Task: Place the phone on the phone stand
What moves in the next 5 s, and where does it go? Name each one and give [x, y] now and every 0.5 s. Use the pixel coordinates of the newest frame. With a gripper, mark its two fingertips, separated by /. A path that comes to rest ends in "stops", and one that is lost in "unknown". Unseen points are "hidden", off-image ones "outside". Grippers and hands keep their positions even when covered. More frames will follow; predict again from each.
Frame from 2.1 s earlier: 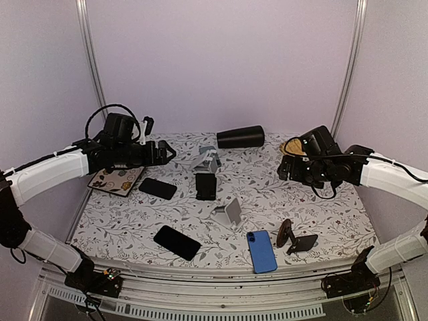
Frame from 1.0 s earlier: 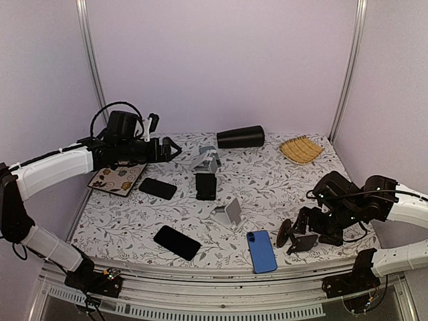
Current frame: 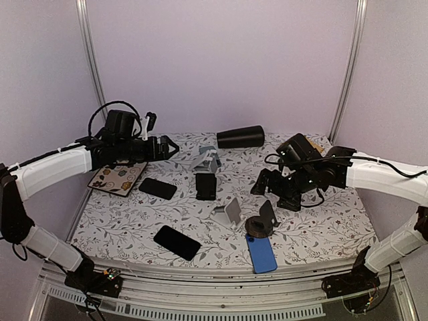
dark phone stand with round base: [261, 221] [261, 221] [261, 221] [266, 212] [279, 186] [283, 185] stops
blue phone: [261, 251] [261, 251] [261, 251] [261, 251] [261, 251] [261, 251] [261, 251] [261, 251] [261, 251] [260, 251] [262, 242]
robot's left gripper: [159, 152]/[178, 149] [158, 151]/[177, 148] [156, 151]/[176, 148] [156, 151]/[175, 148] [157, 150]/[176, 146] [157, 153]/[176, 149] [158, 154]/[177, 150] [158, 156]/[177, 150] [155, 160]/[174, 153] [162, 165]/[181, 158] [168, 163]/[185, 155]
robot's right gripper: [252, 191]/[277, 204] [257, 204]/[277, 199] [250, 212]/[266, 199] [254, 210]/[265, 200] [268, 170]/[285, 167] [271, 168]/[294, 167] [272, 163]/[298, 164] [250, 228]/[279, 225] [246, 253]/[275, 250] [248, 255]/[271, 253] [250, 248]/[272, 246]

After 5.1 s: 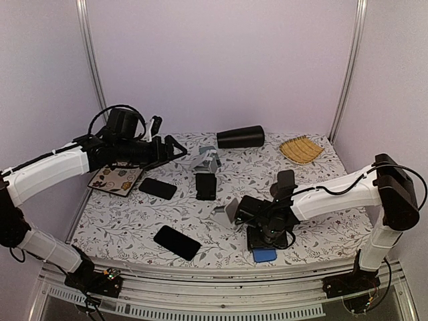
blue phone: [262, 241] [253, 198] [243, 164] [237, 156] [237, 140] [232, 102] [230, 110] [227, 113] [229, 118] [227, 118] [226, 125]
robot's left gripper: [170, 160]/[187, 153] [193, 149]/[208, 141] [219, 147]/[232, 140] [231, 148]/[233, 148] [227, 127]/[228, 126] [221, 89]/[221, 88] [222, 106]/[222, 90] [227, 116]/[235, 97] [229, 127]/[240, 109] [231, 126]/[239, 113] [230, 130]/[233, 123]
robot's right gripper: [252, 244]/[273, 243] [249, 206]/[270, 207] [231, 161]/[251, 163] [225, 162]/[245, 162] [233, 140]/[252, 146] [236, 115]/[241, 122] [239, 117]/[240, 118] [229, 121]/[231, 121] [231, 126]/[233, 125] [217, 128]/[237, 125] [240, 123]/[256, 126]

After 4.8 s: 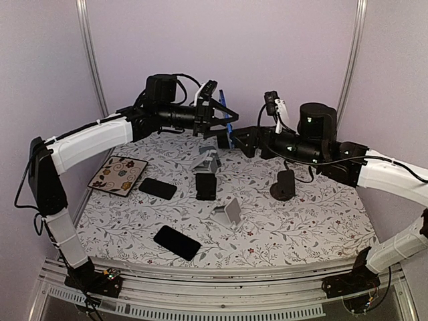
blue phone: [227, 119] [226, 137] [235, 148] [240, 151] [261, 154] [282, 165] [288, 170] [286, 174] stops
robot's left gripper: [231, 127]/[236, 118] [235, 145]/[236, 142] [243, 153]/[244, 153] [242, 156]/[245, 156] [229, 149]/[237, 150] [209, 135]/[220, 134] [203, 134]/[215, 131] [202, 134]/[214, 131] [202, 135]/[213, 131] [201, 136]/[213, 133] [190, 137]/[208, 133]
robot's right gripper: [231, 134]/[253, 133] [237, 117]/[248, 122] [230, 119]/[240, 125] [232, 122]/[241, 127] [257, 130]/[271, 134] [279, 154]/[298, 153] [279, 152]/[298, 150] [279, 158]/[298, 157] [279, 159]/[300, 159] [275, 154]/[301, 155] [272, 144]/[299, 145]

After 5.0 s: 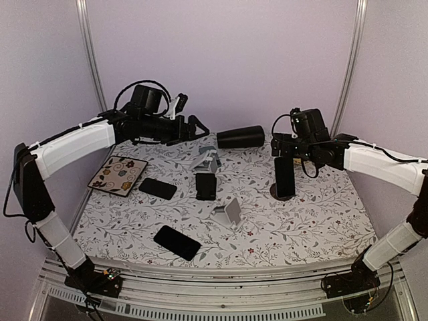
white folding phone stand: [207, 161] [207, 161] [207, 161] [207, 161] [210, 153] [217, 141] [226, 133] [235, 124] [239, 109] [244, 105] [247, 110]
robot's left gripper: [190, 137]/[208, 133] [189, 148]/[203, 149] [186, 159]/[199, 164] [192, 163]/[203, 168] [199, 152]/[200, 152] [204, 139]/[204, 139] [216, 126]/[217, 126] [233, 127]/[234, 127] [225, 107]/[226, 108] [230, 107]/[231, 107] [233, 112]/[235, 112]
robot's right gripper: [272, 143]/[299, 145] [276, 137]/[302, 140] [277, 134]/[303, 138] [276, 133]/[302, 135] [271, 132]/[296, 132] [262, 121]/[287, 124] [254, 126]/[276, 131] [261, 118]/[275, 132] [266, 113]/[267, 133] [269, 102]/[266, 120] [265, 106]/[262, 117]

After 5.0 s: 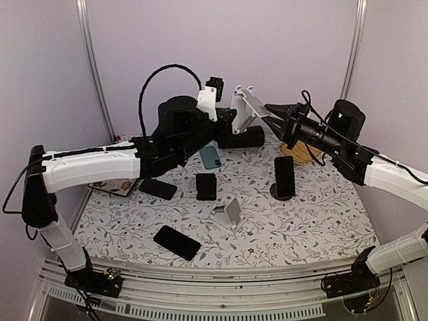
white folding phone stand: [247, 110] [247, 110] [251, 113] [281, 115] [281, 149] [253, 168] [244, 170] [242, 172] [241, 172] [240, 135] [245, 137]
robot's left gripper: [233, 112]/[234, 112] [234, 112]/[236, 112] [229, 115]/[243, 117] [213, 129]/[232, 132] [214, 120]/[225, 124] [242, 130]/[245, 139] [246, 156]/[247, 163] [244, 166]/[244, 166] [241, 170]/[241, 170] [240, 129]/[241, 130] [246, 131]/[247, 132]
robot's right gripper: [265, 106]/[263, 117] [263, 108]/[261, 115] [261, 114]/[261, 116] [293, 114]/[293, 115] [295, 150]/[296, 150] [265, 166]/[265, 166] [256, 167]/[256, 167] [256, 169]/[256, 168] [248, 154]/[263, 143] [253, 112]/[274, 129] [243, 113]/[265, 131]

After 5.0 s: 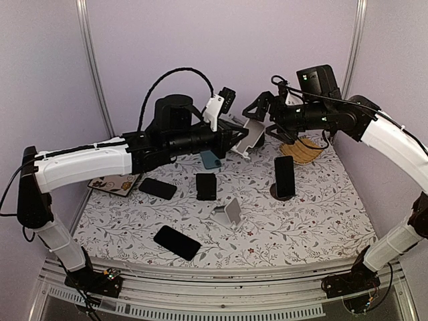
white folding phone stand: [245, 137] [247, 139] [248, 140] [245, 147] [243, 161] [244, 172] [245, 179] stops
robot's left gripper: [246, 131]/[247, 132] [249, 134]/[249, 135] [250, 133]/[250, 134] [220, 144]/[233, 151] [178, 141]/[194, 141] [159, 153]/[175, 149] [158, 163]/[178, 157] [145, 180]/[168, 168] [147, 192]/[166, 179] [145, 196]/[160, 181] [146, 193]/[158, 182]
robot's right gripper: [243, 113]/[265, 131] [246, 120]/[262, 131] [242, 126]/[258, 135] [240, 131]/[258, 136] [234, 153]/[251, 153] [236, 163]/[253, 162] [236, 170]/[256, 169] [234, 163]/[259, 162] [237, 120]/[264, 121] [243, 118]/[269, 118] [240, 121]/[266, 121]

